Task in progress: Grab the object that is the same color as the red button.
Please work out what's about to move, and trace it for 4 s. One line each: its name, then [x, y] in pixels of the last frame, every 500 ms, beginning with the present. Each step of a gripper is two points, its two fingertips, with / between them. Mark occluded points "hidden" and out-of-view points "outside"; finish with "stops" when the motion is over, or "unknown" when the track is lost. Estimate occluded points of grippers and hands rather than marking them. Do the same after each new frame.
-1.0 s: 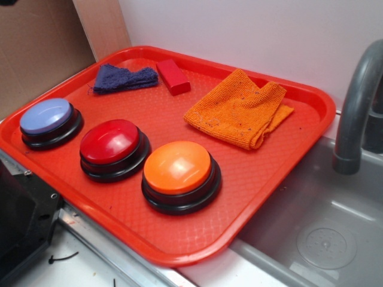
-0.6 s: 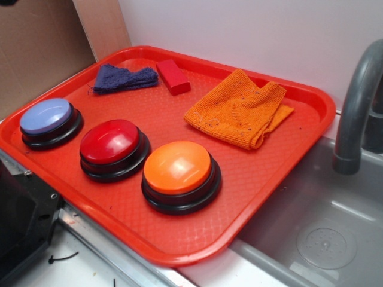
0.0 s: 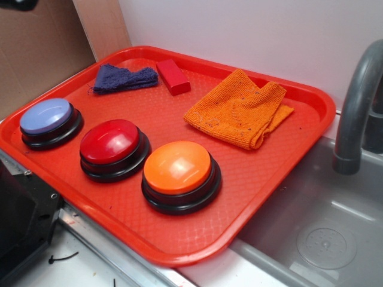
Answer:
red rectangular block: [173, 77] [173, 77] [173, 77] [173, 77] [173, 77] [173, 77] [175, 76] [173, 56] [186, 22]
robot's right gripper: outside/[35, 4] [59, 13]/[110, 4] [115, 41]/[164, 23] [149, 64]/[190, 47] [151, 81]/[189, 68] [162, 90]/[197, 76] [165, 90]/[189, 79] [161, 69]/[190, 61] [163, 28]/[193, 26]

